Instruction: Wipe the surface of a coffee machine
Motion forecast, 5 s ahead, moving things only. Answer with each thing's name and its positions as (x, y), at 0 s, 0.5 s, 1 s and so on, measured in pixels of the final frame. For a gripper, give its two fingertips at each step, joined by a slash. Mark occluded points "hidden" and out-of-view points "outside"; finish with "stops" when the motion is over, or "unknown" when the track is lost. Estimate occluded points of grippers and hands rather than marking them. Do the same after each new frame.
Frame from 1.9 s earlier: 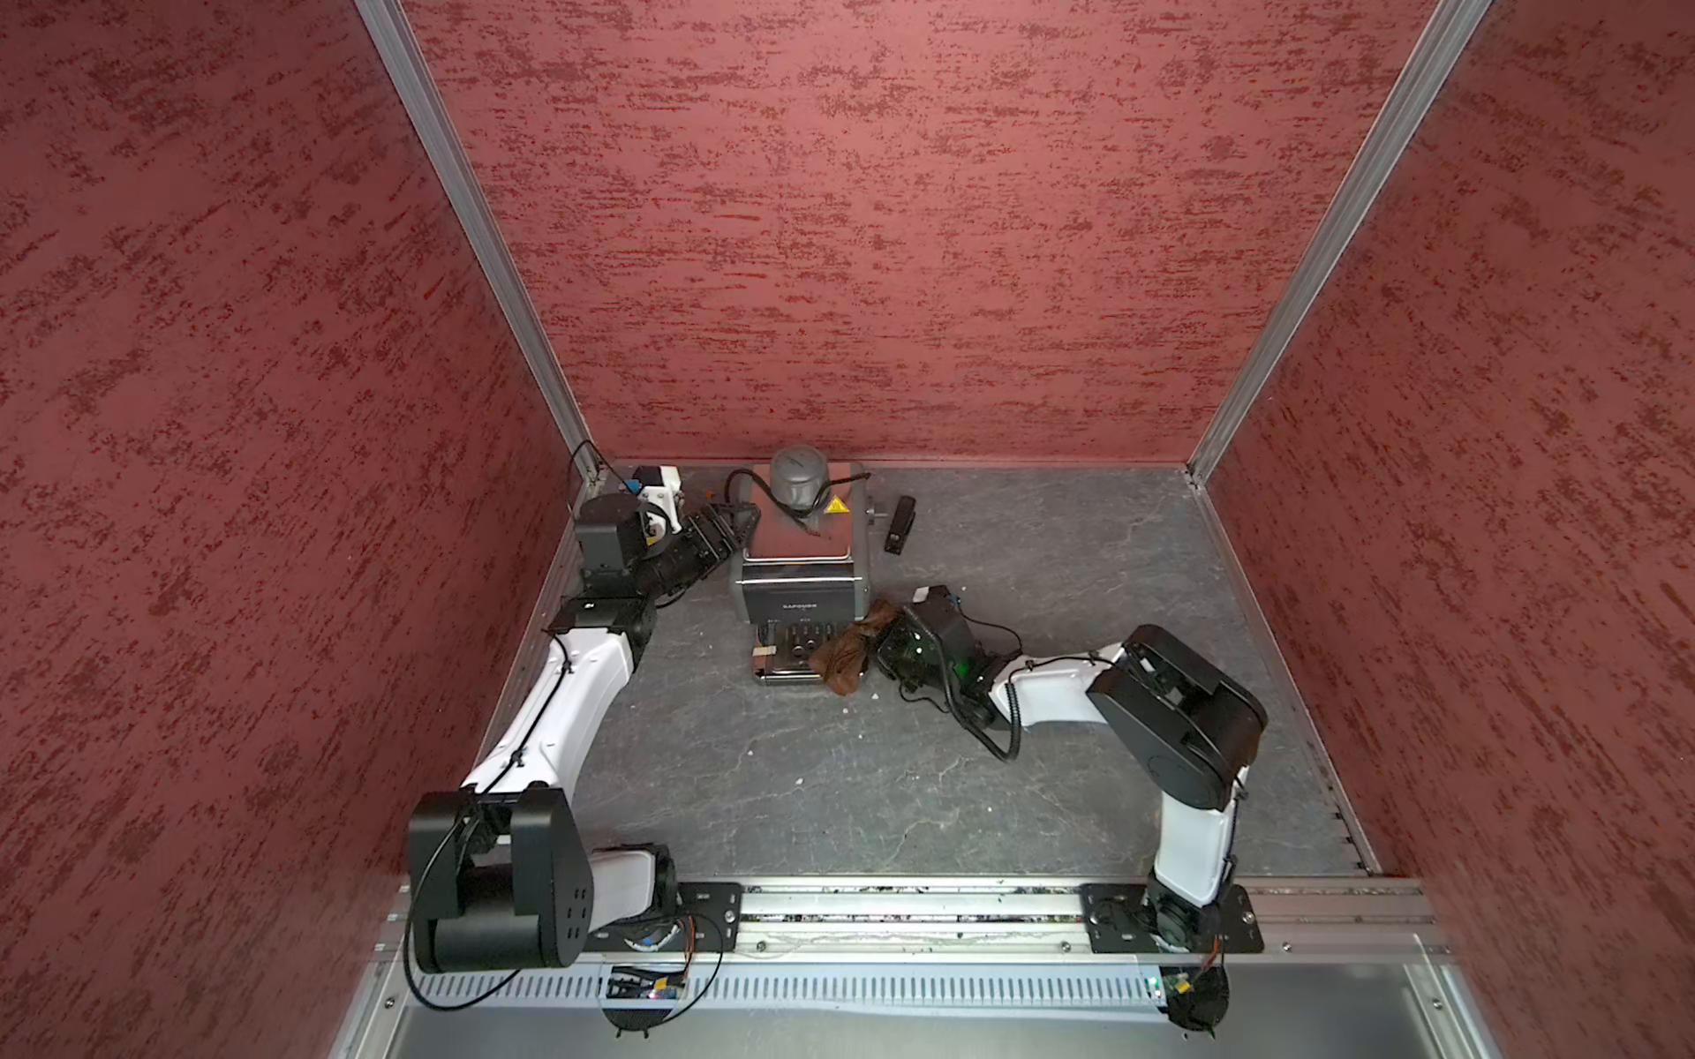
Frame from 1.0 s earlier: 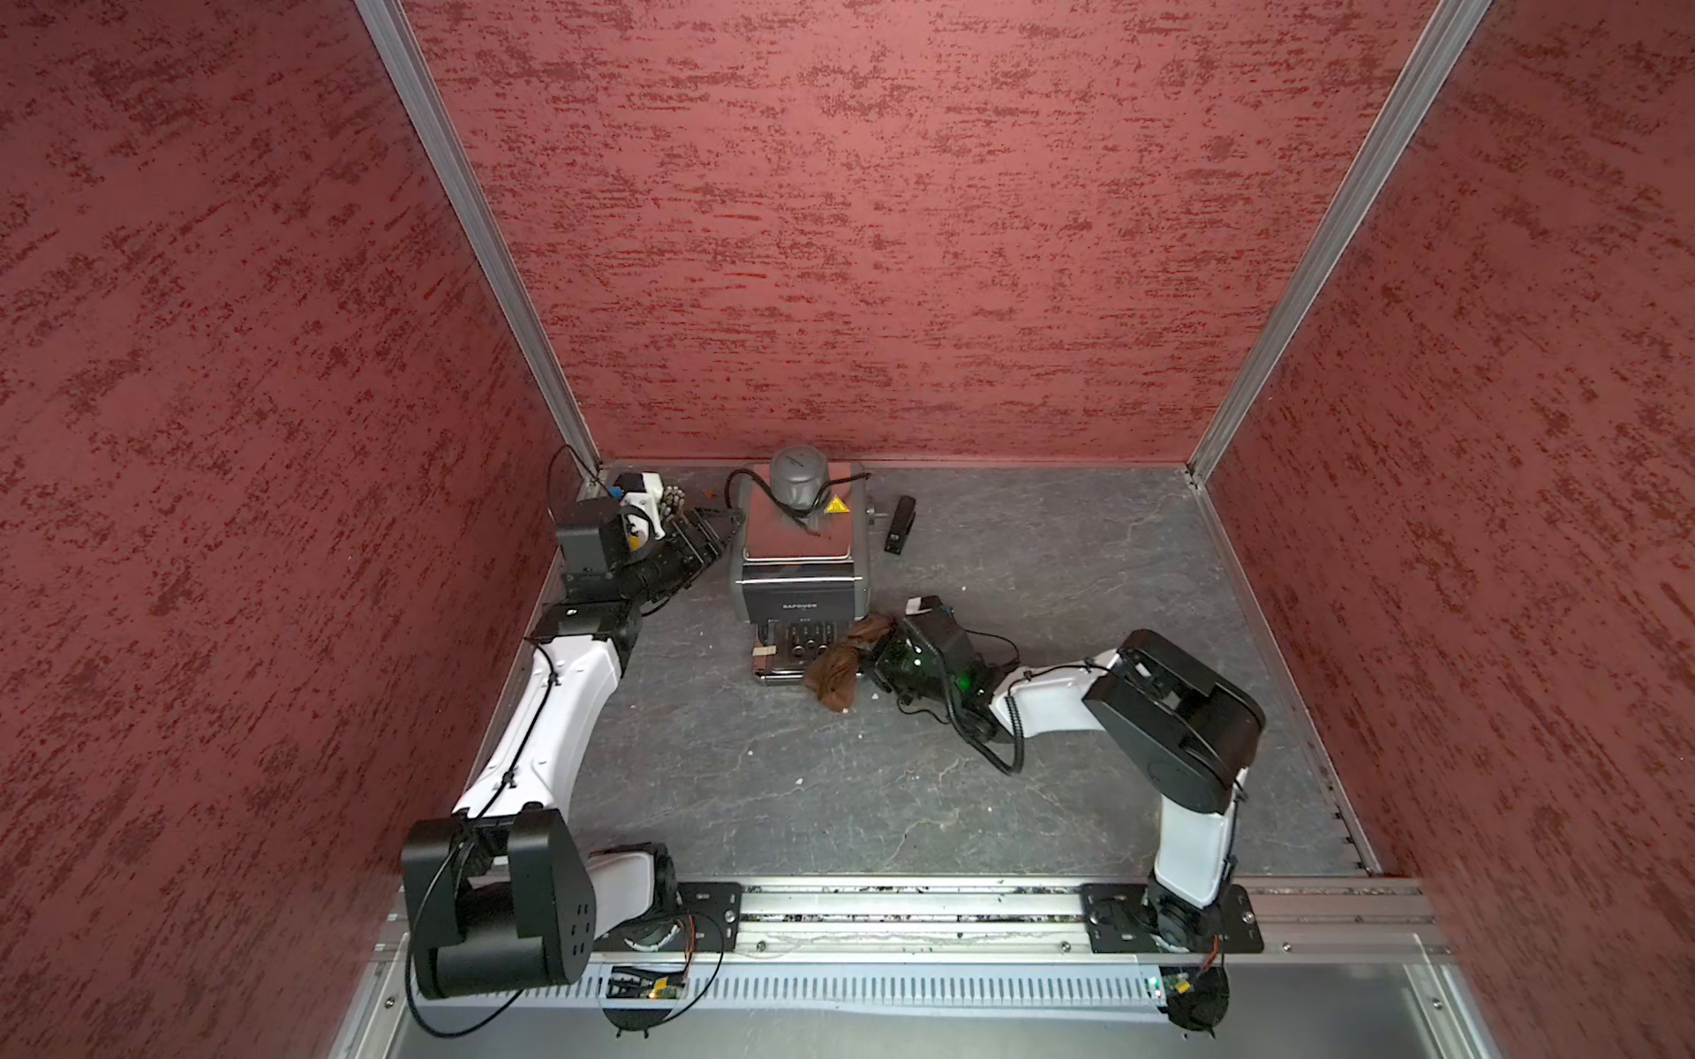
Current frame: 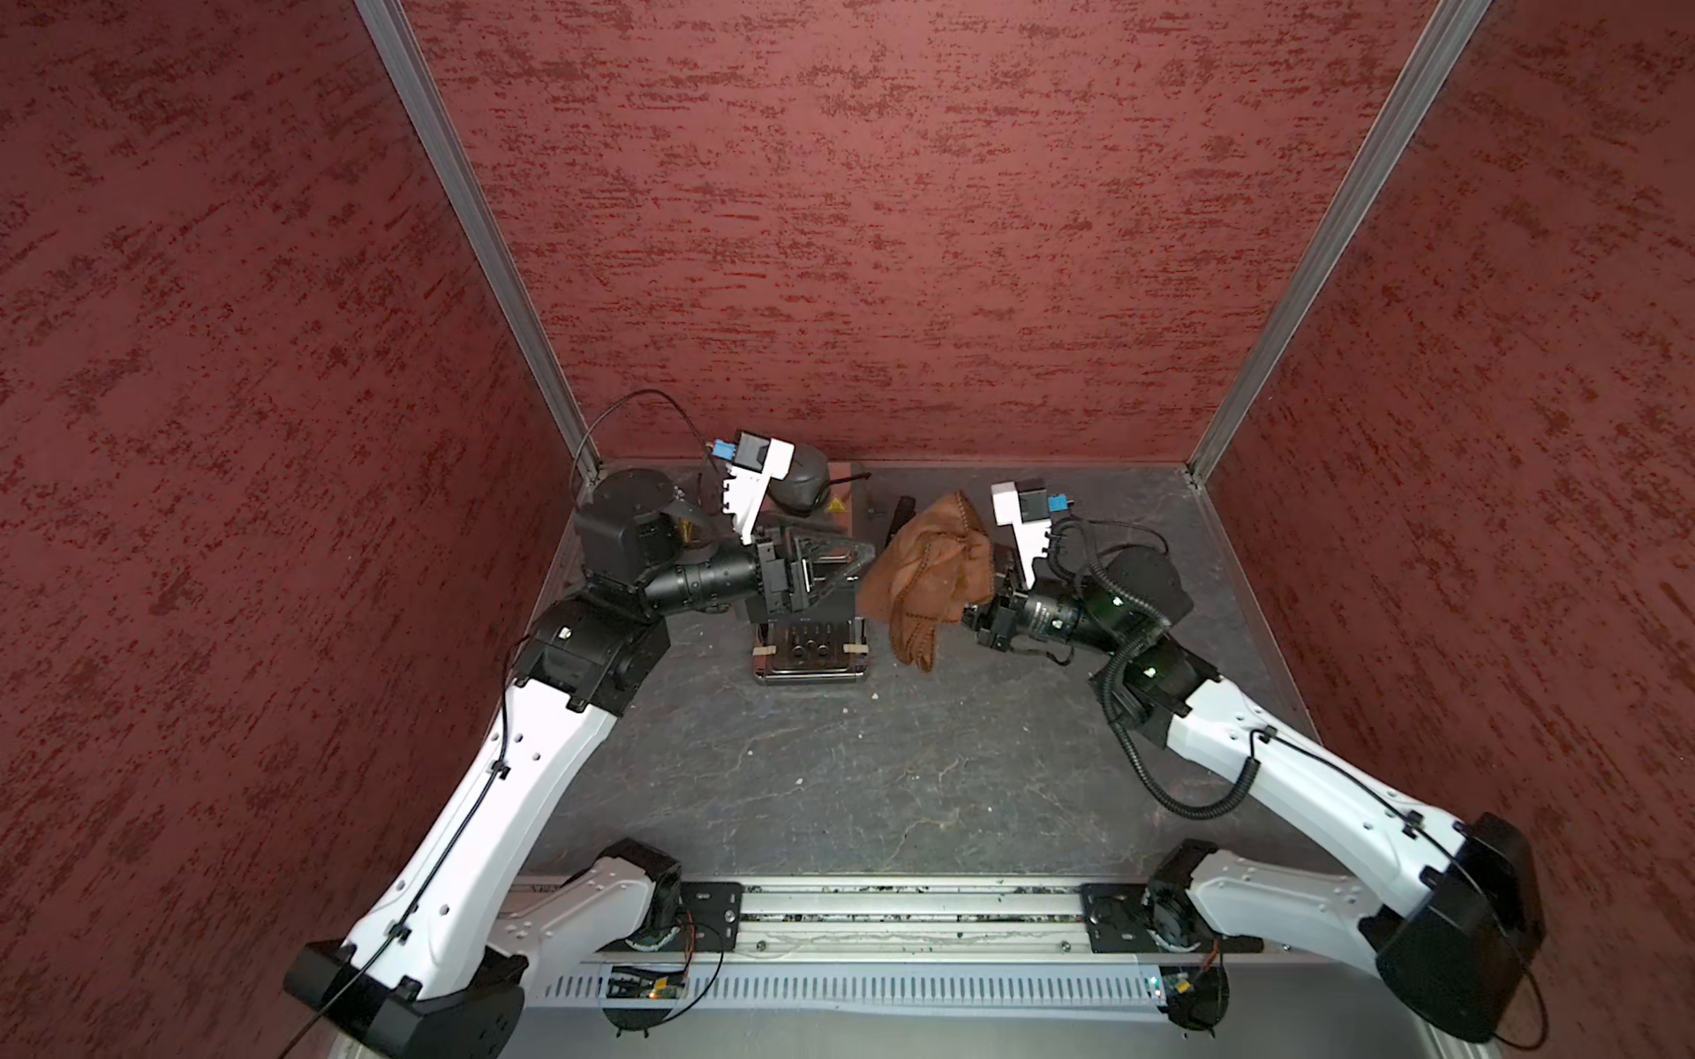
brown cloth: (927, 569) (935, 580) (932, 581) (891, 559) (737, 472) (729, 489) (717, 521) (712, 534) (722, 576) (718, 563) (730, 586)
robot's left gripper: (846, 533)/(871, 549) (883, 575)/(892, 593) (910, 597)/(913, 604) (875, 567)/(877, 569) (717, 477)/(721, 474) (722, 490)/(726, 487) (725, 545)/(728, 542) (727, 540)/(730, 536) (742, 605)/(745, 602) (733, 558)/(735, 554) (746, 607)/(748, 604)
robot's right gripper: (909, 569)/(909, 567) (910, 578)/(909, 576) (907, 571)/(907, 570) (921, 563)/(923, 542) (900, 512)/(922, 507) (868, 490)/(891, 489) (818, 506)/(840, 503) (798, 556)/(820, 536) (800, 572)/(818, 547) stops

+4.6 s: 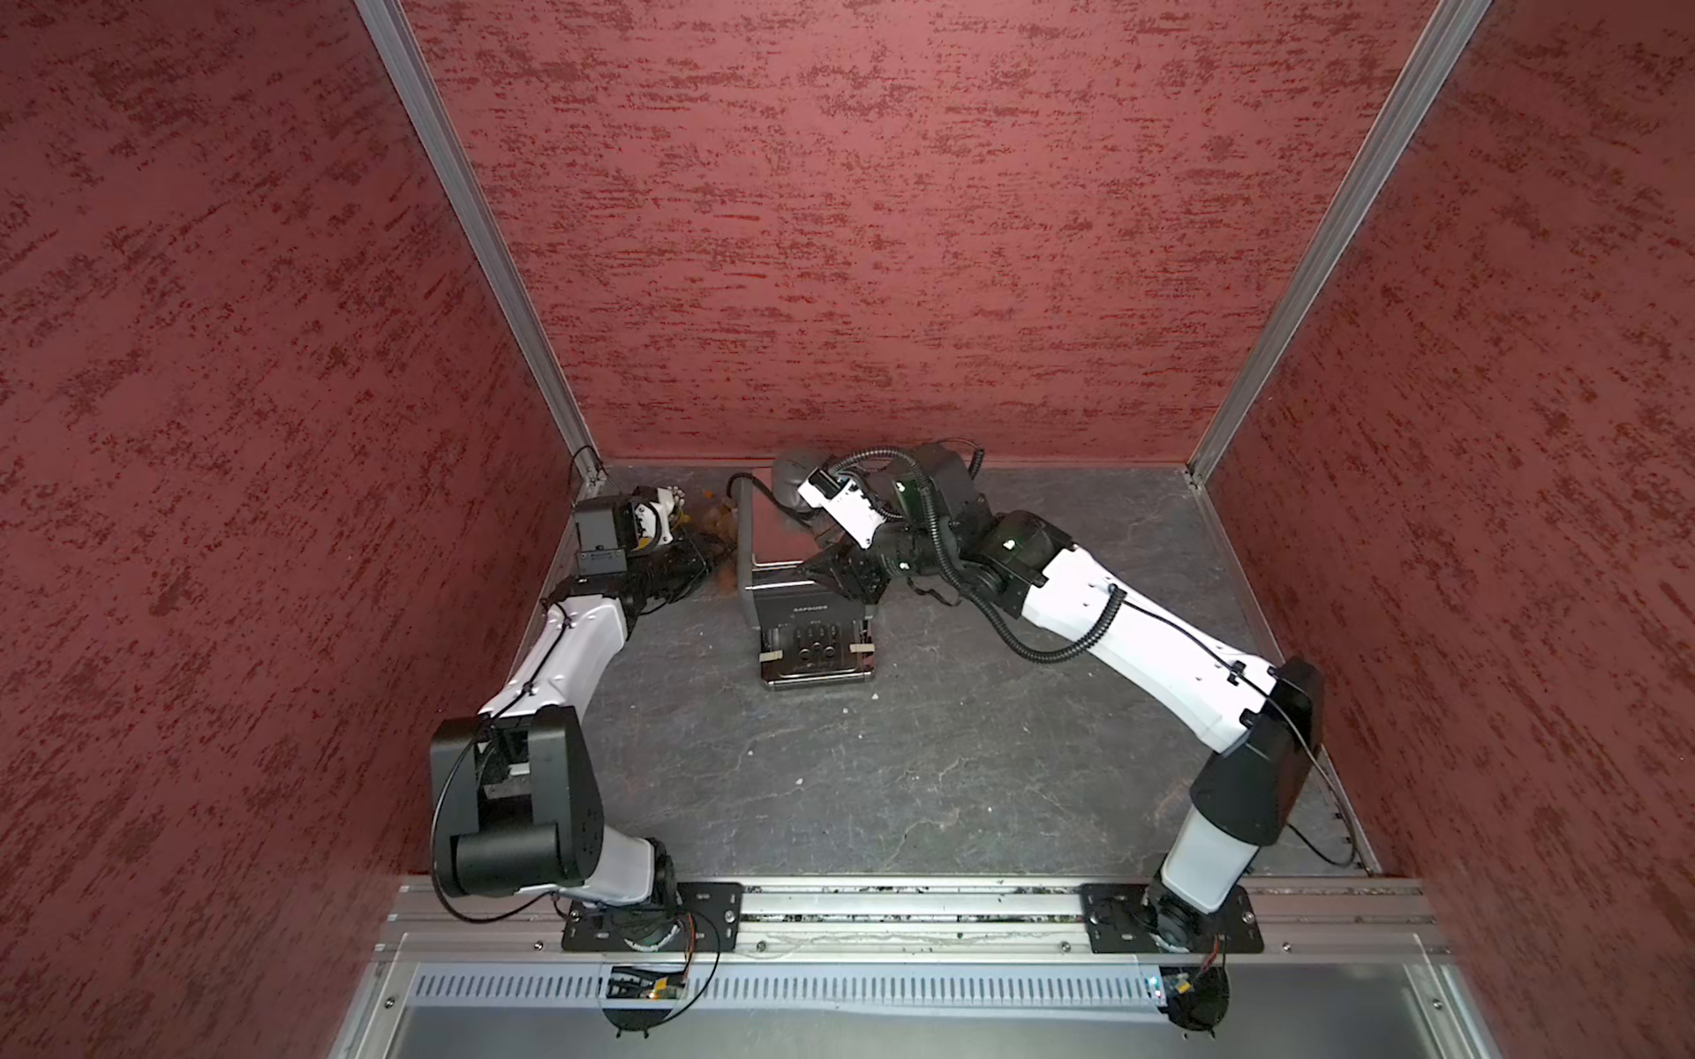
brown cloth: (712, 543) (737, 602) (762, 656) (800, 667) (817, 665) (834, 662) (853, 662) (867, 659) (849, 658) (807, 656) (778, 656)
robot's left gripper: (731, 548)/(734, 545) (747, 619)/(750, 616) (763, 649)/(766, 646) (797, 663)/(800, 661) (833, 655)/(836, 652) (834, 666)/(837, 662) (850, 668)/(852, 663) (871, 657)/(872, 652) (861, 658)/(862, 654) (816, 655)/(817, 650) (777, 664)/(779, 660)
robot's right gripper: (800, 571)/(816, 547) (799, 571)/(816, 547) (797, 572)/(814, 548) (797, 573)/(813, 550) (800, 577)/(816, 553) (800, 577)/(815, 554) (803, 581)/(818, 557) (820, 635)/(833, 613) (820, 635)/(834, 612) (824, 617)/(839, 595) (825, 598)/(842, 575)

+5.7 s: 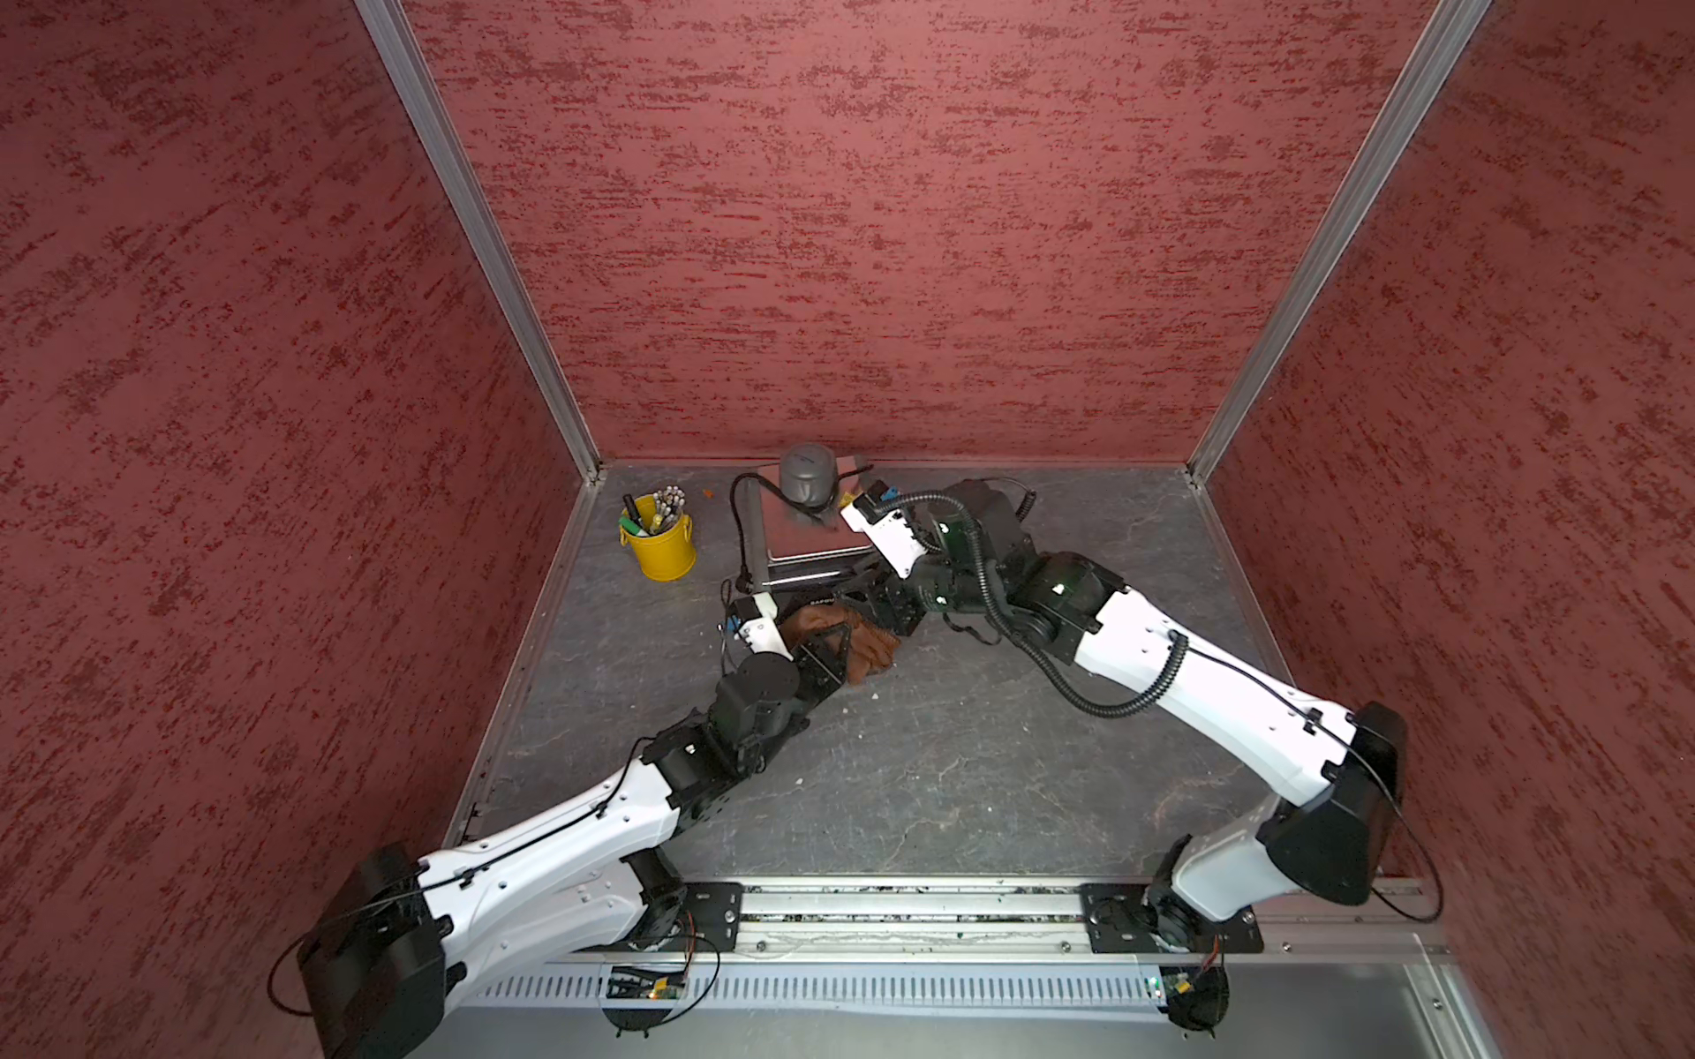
brown cloth: (842, 641) (871, 612) (820, 627) (799, 621) (795, 628) (729, 617) (739, 585) (771, 549) (776, 559) (861, 580) (779, 596)
robot's left gripper: (842, 630)/(846, 628) (871, 602)/(874, 599) (794, 630)/(797, 627) (786, 615)/(789, 612) (795, 619)/(797, 617) (734, 618)/(737, 615) (766, 526)/(771, 523) (832, 519)/(837, 516) (762, 555)/(767, 552) (859, 582)/(864, 581) (777, 605)/(782, 602)
robot's right gripper: (836, 592)/(855, 570) (874, 561)/(896, 544) (887, 549)/(908, 535) (888, 543)/(908, 528) (886, 546)/(905, 530) (882, 548)/(900, 533) (872, 536)/(892, 523) (883, 526)/(905, 513) stops

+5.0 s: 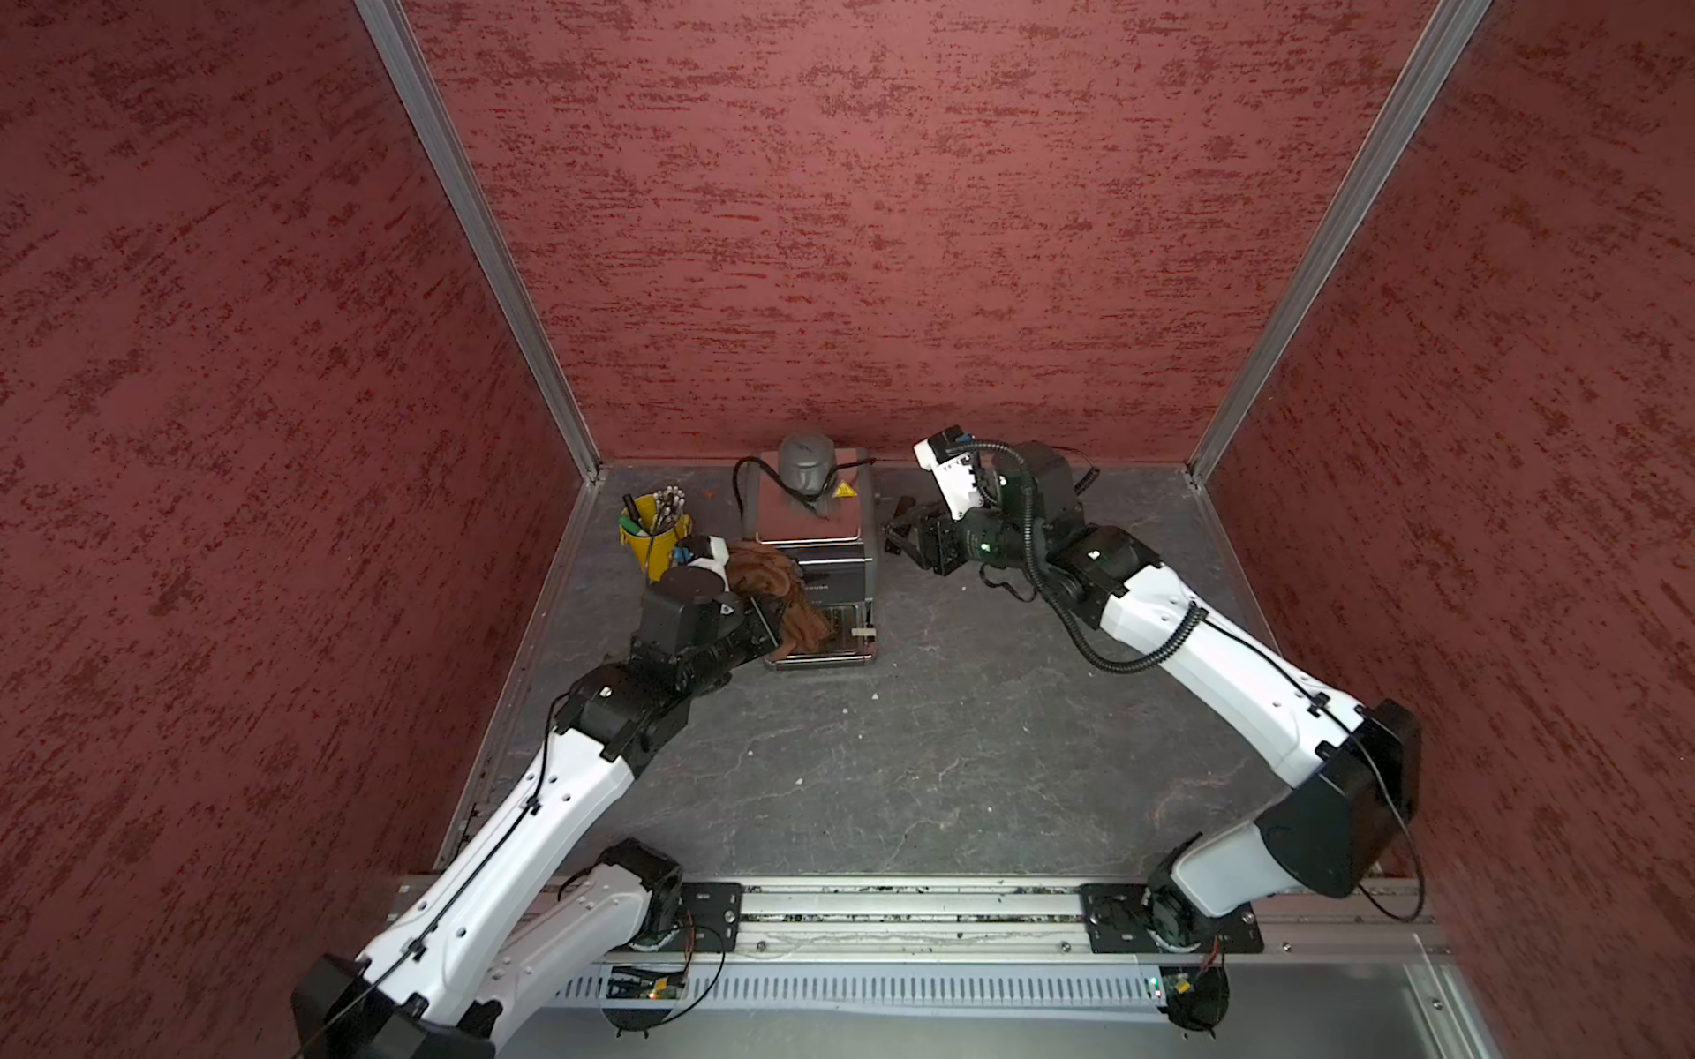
brown cloth: (779, 596) (773, 601) (757, 580) (797, 466) (816, 455) (789, 490) (766, 460) (769, 482) (791, 439) (849, 436) (852, 471)
robot's left gripper: (777, 605)/(782, 602) (772, 611)/(777, 608) (762, 583)/(767, 580) (791, 464)/(796, 461) (810, 456)/(815, 454) (770, 490)/(775, 488) (760, 460)/(765, 457) (752, 492)/(757, 489) (786, 434)/(791, 431) (846, 431)/(852, 430) (847, 469)/(853, 468)
robot's right gripper: (885, 526)/(907, 514) (885, 527)/(906, 515) (881, 530)/(902, 518) (854, 525)/(873, 514) (844, 533)/(861, 521) (832, 537)/(848, 525) (831, 537)/(848, 524) (831, 537)/(847, 524) (860, 526)/(880, 514) (896, 511)/(918, 500) (896, 511)/(919, 499)

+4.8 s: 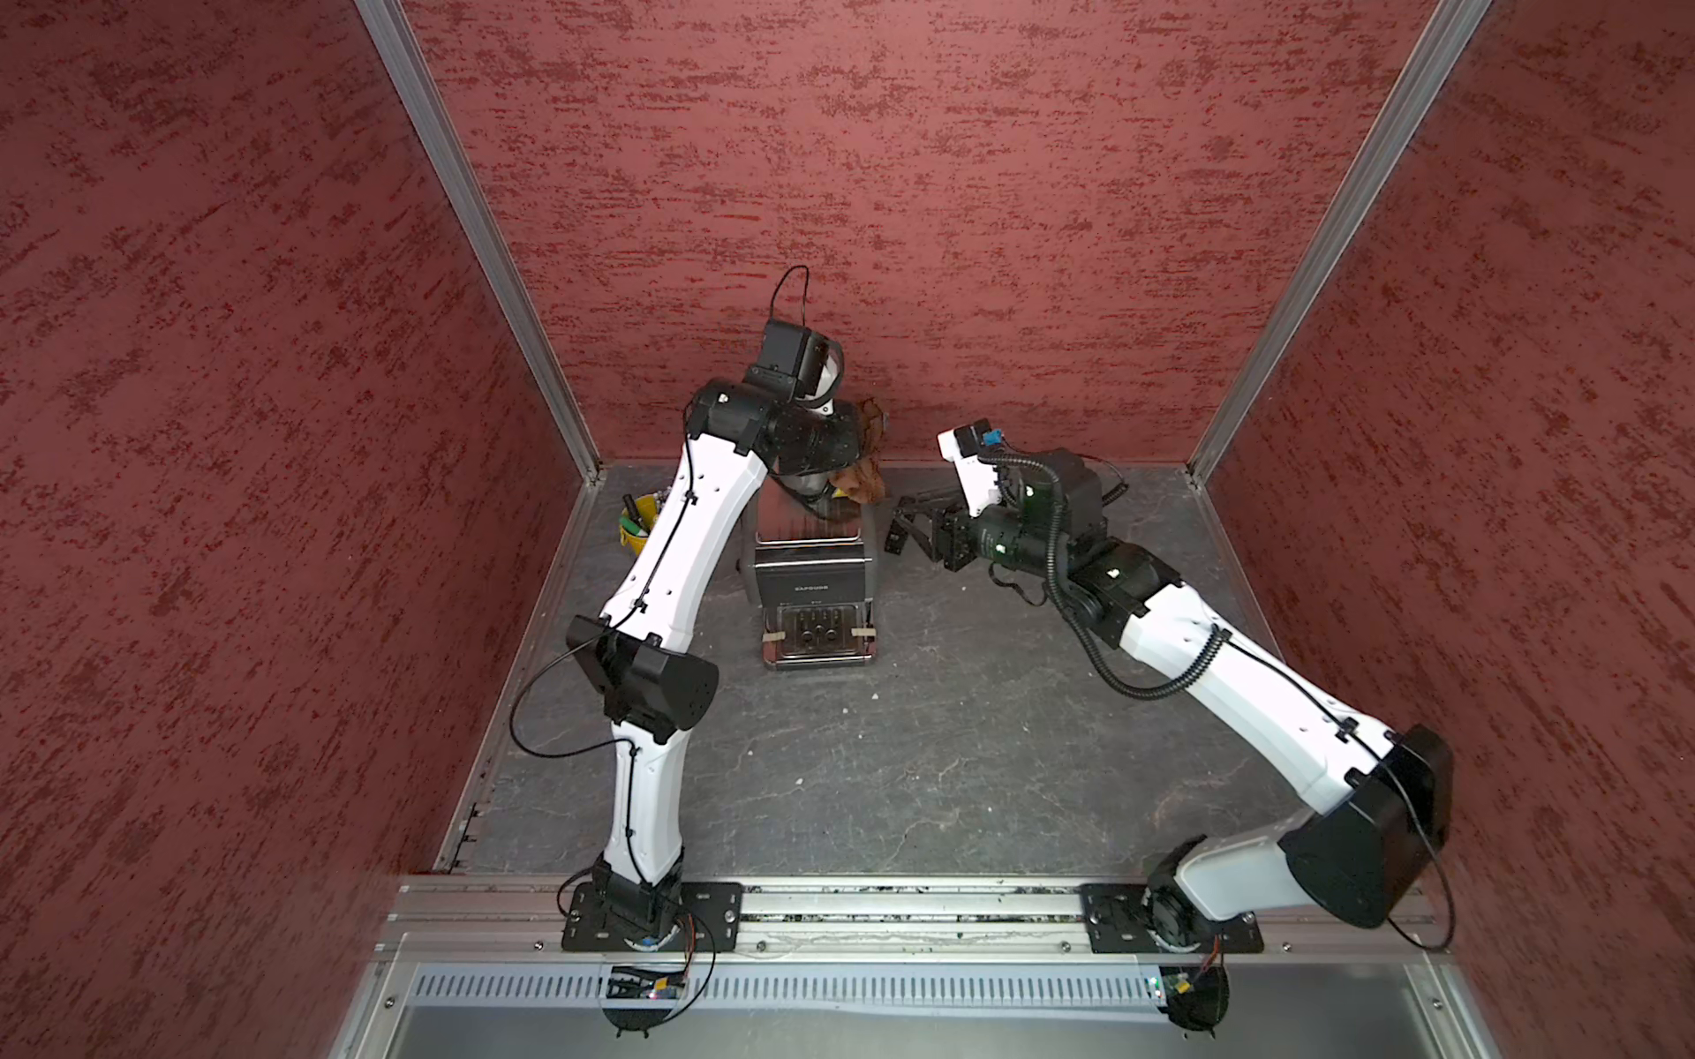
brown cloth: (853, 458) (850, 490) (826, 432) (804, 422) (781, 413) (786, 415) (790, 417) (771, 422) (786, 481) (839, 585) (815, 630)
robot's left gripper: (849, 450)/(855, 449) (839, 502)/(845, 501) (819, 438)/(824, 436) (799, 419)/(805, 416) (783, 425)/(786, 422) (778, 439)/(781, 437) (795, 433)/(797, 431) (766, 429)/(769, 426) (772, 476)/(776, 476) (852, 611)/(857, 613) (778, 628)/(783, 628)

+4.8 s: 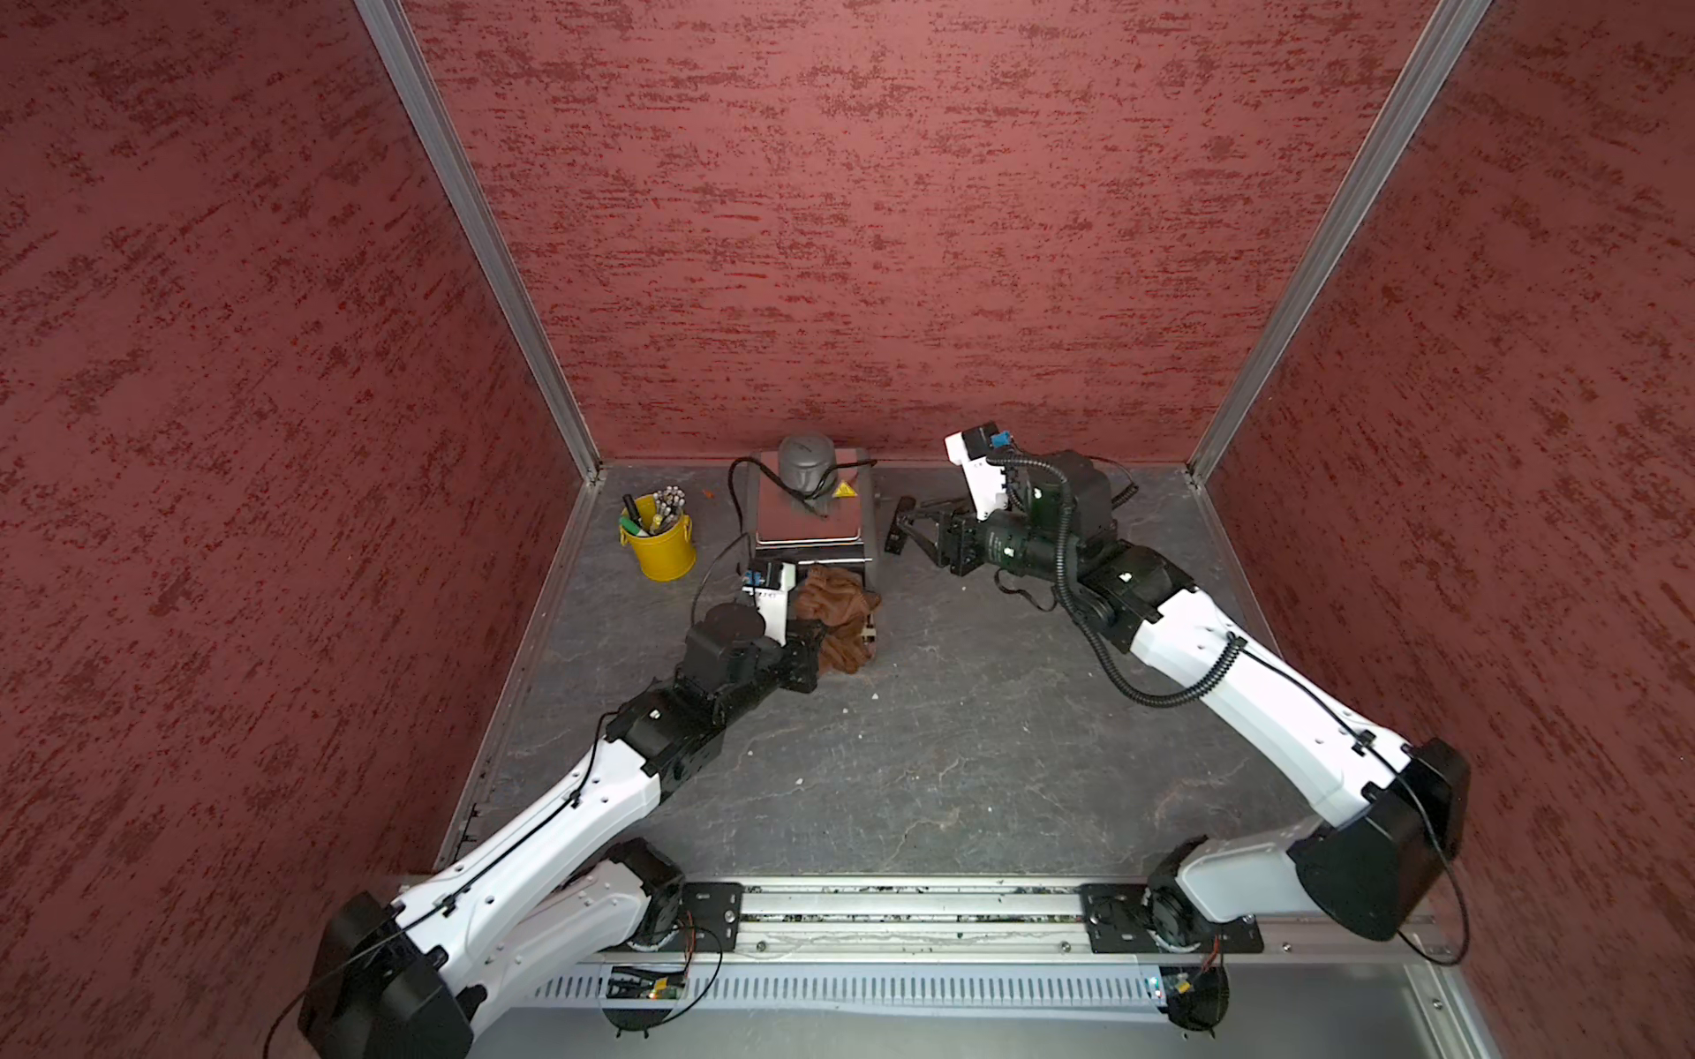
brown cloth: (837, 617) (781, 649) (802, 659) (855, 670) (855, 654) (774, 660) (727, 687) (731, 651) stops
robot's left gripper: (820, 624)/(825, 624) (772, 665)/(776, 664) (794, 672)/(799, 670) (846, 677)/(850, 675) (847, 663)/(851, 661) (769, 671)/(773, 668) (699, 702)/(703, 698) (678, 637)/(721, 603) (629, 653)/(671, 618) (620, 630)/(678, 606) (621, 610)/(680, 591)
robot's right gripper: (900, 518)/(921, 509) (900, 521)/(921, 513) (899, 522)/(920, 514) (900, 524)/(920, 516) (903, 527)/(924, 518) (904, 535)/(925, 527) (924, 548)/(945, 540) (943, 555)/(965, 547) (951, 543)/(976, 538) (1113, 584)/(1154, 598) (1132, 574)/(1178, 586)

